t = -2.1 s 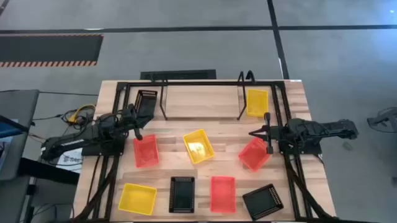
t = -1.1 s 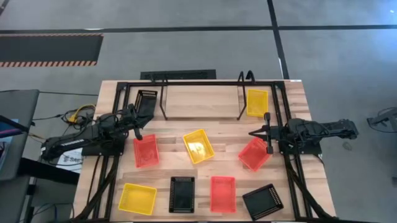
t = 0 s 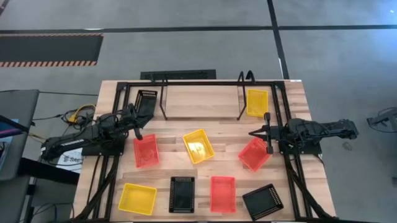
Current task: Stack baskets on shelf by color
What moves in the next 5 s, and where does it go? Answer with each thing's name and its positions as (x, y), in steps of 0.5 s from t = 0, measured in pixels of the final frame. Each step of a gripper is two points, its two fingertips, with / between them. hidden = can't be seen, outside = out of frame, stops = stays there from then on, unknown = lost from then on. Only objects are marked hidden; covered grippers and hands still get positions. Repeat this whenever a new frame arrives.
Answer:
robot's left gripper: (154, 115)/(154, 115) (154, 115)/(154, 115) (154, 115)/(154, 115) (154, 114)/(154, 114) (154, 114)/(154, 114) (135, 97)/(135, 100) (137, 89)/(140, 94) (145, 87)/(148, 91) stops
robot's right gripper: (249, 135)/(249, 134) (249, 135)/(249, 134) (249, 133)/(249, 132) (264, 119)/(264, 118) (266, 117)/(266, 116) (288, 108)/(286, 105) (274, 84)/(276, 79) (278, 91)/(284, 89) (273, 101)/(278, 101) (266, 107)/(271, 107) (260, 104)/(265, 105)

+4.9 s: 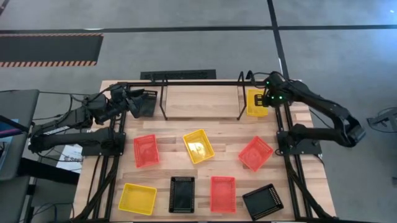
yellow plastic basket: (257, 103) (257, 103) (257, 103) (257, 103) (257, 104) (261, 95) (260, 72) (228, 75) (223, 85) (221, 84) (216, 85)
robot's right gripper: (261, 104)/(266, 104) (260, 106)/(265, 106) (265, 105)/(272, 105) (261, 107)/(269, 107) (264, 109)/(265, 109) (269, 98)/(269, 98) (268, 68)/(268, 68) (228, 77)/(228, 77) (228, 94)/(229, 94) (230, 86)/(230, 86) (225, 89)/(225, 89)

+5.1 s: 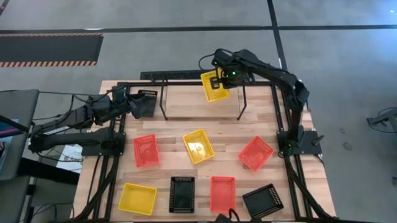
yellow plastic basket: (215, 85) (215, 89) (215, 92) (212, 94) (204, 97) (211, 97) (218, 97) (222, 97) (225, 97) (224, 97) (220, 95)
robot's right gripper: (224, 88)/(224, 88) (224, 94)/(224, 94) (223, 98)/(223, 98) (216, 94)/(216, 94) (213, 100)/(213, 100) (219, 102)/(219, 102) (229, 101)/(230, 101) (232, 100)/(232, 100) (234, 102)/(234, 102) (232, 103)/(236, 102) (224, 94)/(231, 93)

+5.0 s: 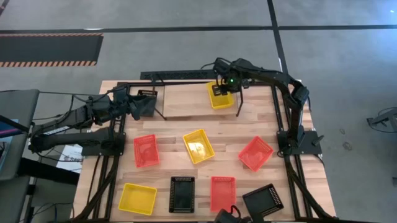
yellow plastic basket: (220, 95) (220, 94) (220, 94) (216, 95) (214, 95) (211, 96) (206, 98) stops
robot's right gripper: (224, 94)/(231, 93) (223, 92)/(230, 91) (223, 94)/(230, 92) (218, 94)/(225, 92) (218, 97)/(226, 96) (212, 94)/(219, 93) (205, 93)/(211, 92) (201, 92)/(207, 91) (204, 89)/(211, 87) (203, 91)/(204, 91) (207, 101)/(208, 101)

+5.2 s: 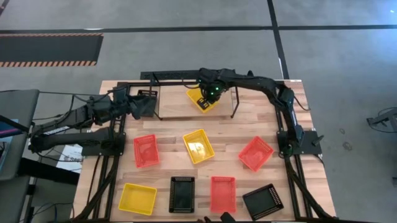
yellow plastic basket: (203, 98) (204, 98) (207, 98) (207, 98) (207, 98) (209, 97) (213, 97) stops
robot's left gripper: (147, 96)/(150, 99) (147, 96)/(150, 99) (147, 96)/(150, 99) (147, 96)/(150, 99) (147, 97)/(150, 99) (147, 96)/(150, 99) (147, 97)/(150, 99) (147, 98)/(151, 101) (150, 101)/(154, 104) (152, 103)/(155, 106) (153, 104)/(156, 107)
robot's right gripper: (208, 103)/(208, 103) (215, 101)/(215, 101) (213, 97)/(213, 97) (187, 101)/(187, 101) (187, 103)/(187, 103) (193, 92)/(193, 92) (199, 92)/(199, 92) (196, 83)/(196, 83) (222, 98)/(223, 97) (207, 131)/(209, 128) (203, 147)/(206, 142)

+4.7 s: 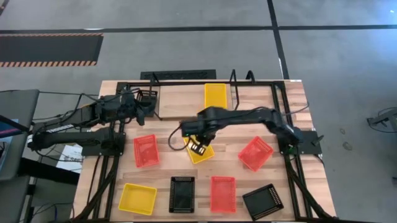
robot's right gripper: (205, 141)/(207, 137) (205, 148)/(207, 142) (213, 128)/(216, 121) (237, 134)/(241, 128) (248, 134)/(253, 130) (218, 140)/(224, 138) (203, 149)/(209, 147) (203, 147)/(209, 144) (205, 146)/(211, 143) (204, 148)/(209, 145) (207, 147)/(208, 147)

